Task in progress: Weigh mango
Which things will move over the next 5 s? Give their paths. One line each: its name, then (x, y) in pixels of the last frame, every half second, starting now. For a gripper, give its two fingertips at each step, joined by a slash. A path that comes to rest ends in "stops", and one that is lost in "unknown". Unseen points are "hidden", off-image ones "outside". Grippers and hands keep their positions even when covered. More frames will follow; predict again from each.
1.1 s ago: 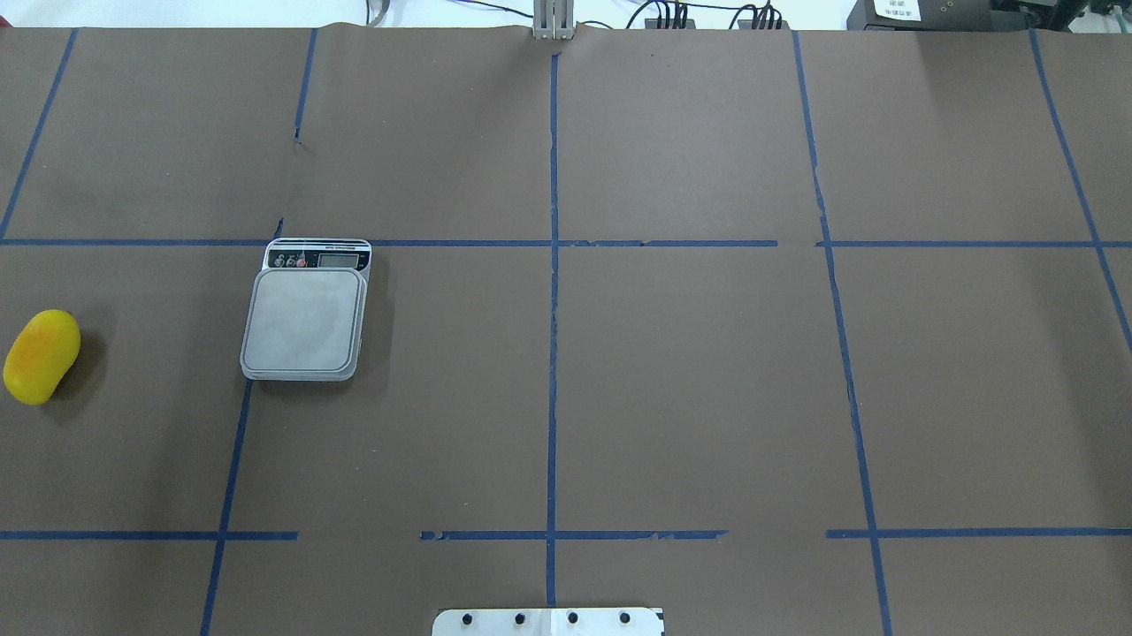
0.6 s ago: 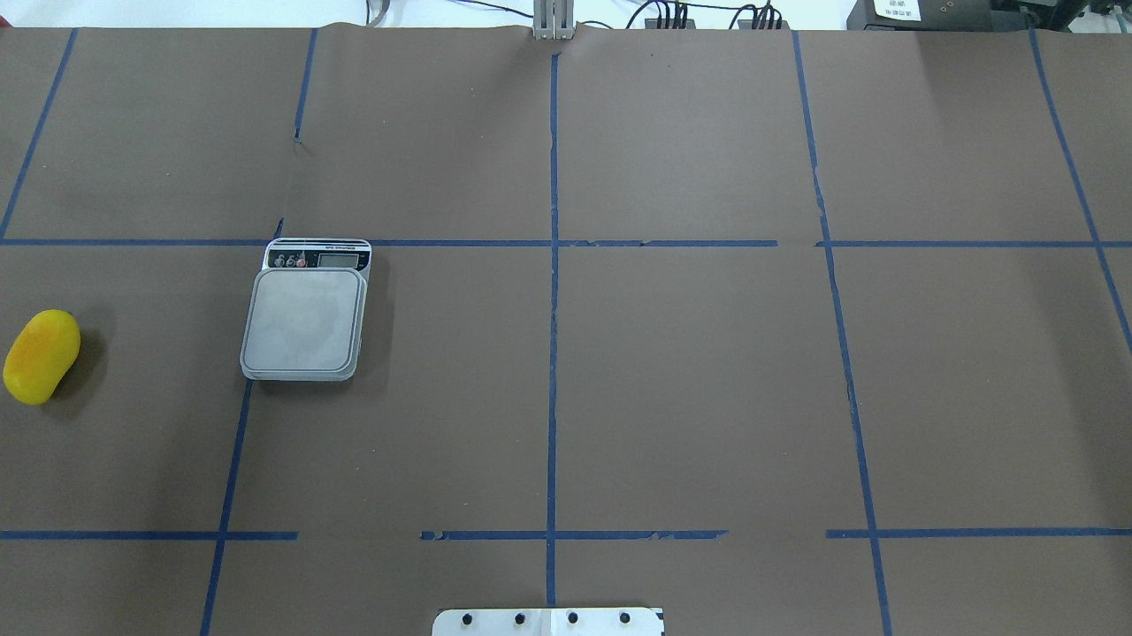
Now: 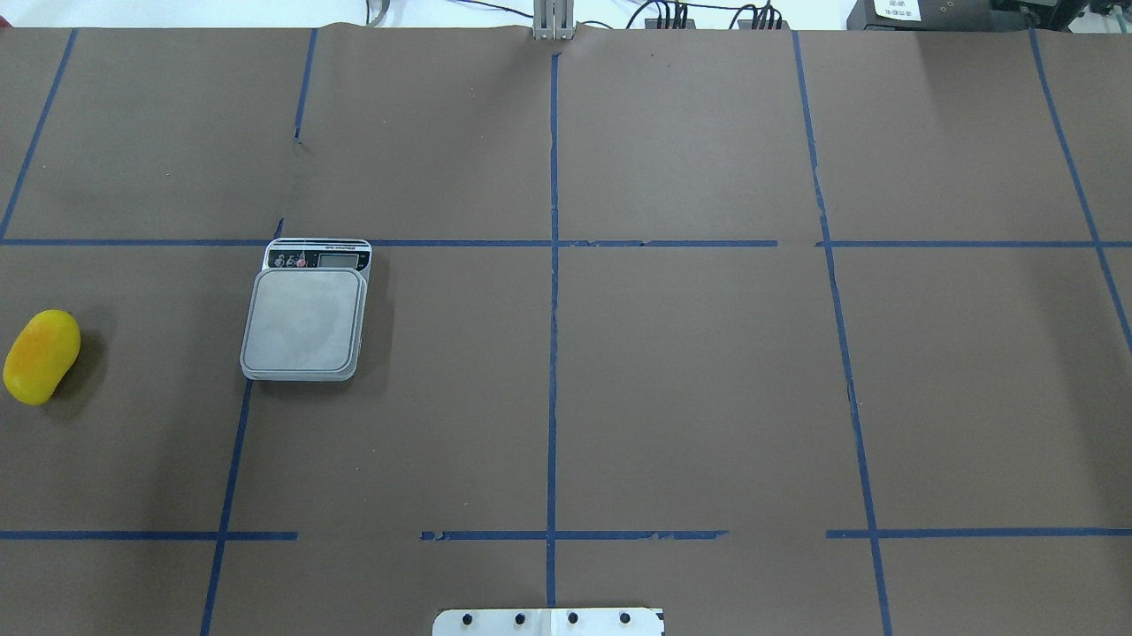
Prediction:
yellow mango: (41, 355) (41, 355) (41, 355) (41, 355) (41, 355) (53, 349) (122, 317) (226, 288) (291, 294) (298, 296) (300, 295)
robot's left gripper: outside outside outside/(21, 315) (21, 326)/(80, 343) (22, 333)/(82, 350) (40, 344)/(82, 356) (119, 306)/(161, 313) (237, 275)/(279, 274) (280, 292)/(322, 290) (266, 283)/(325, 280) (166, 220)/(234, 221)

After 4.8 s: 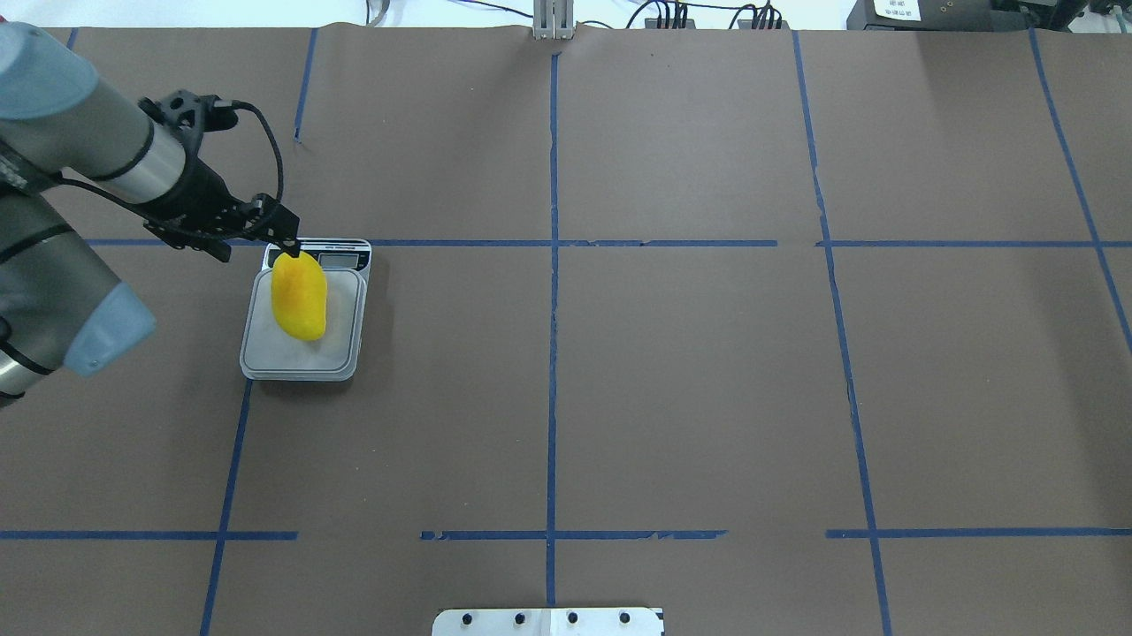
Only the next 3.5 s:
robot's left gripper: (230, 254)/(293, 251) (24, 190)/(97, 198) outside outside outside outside outside outside

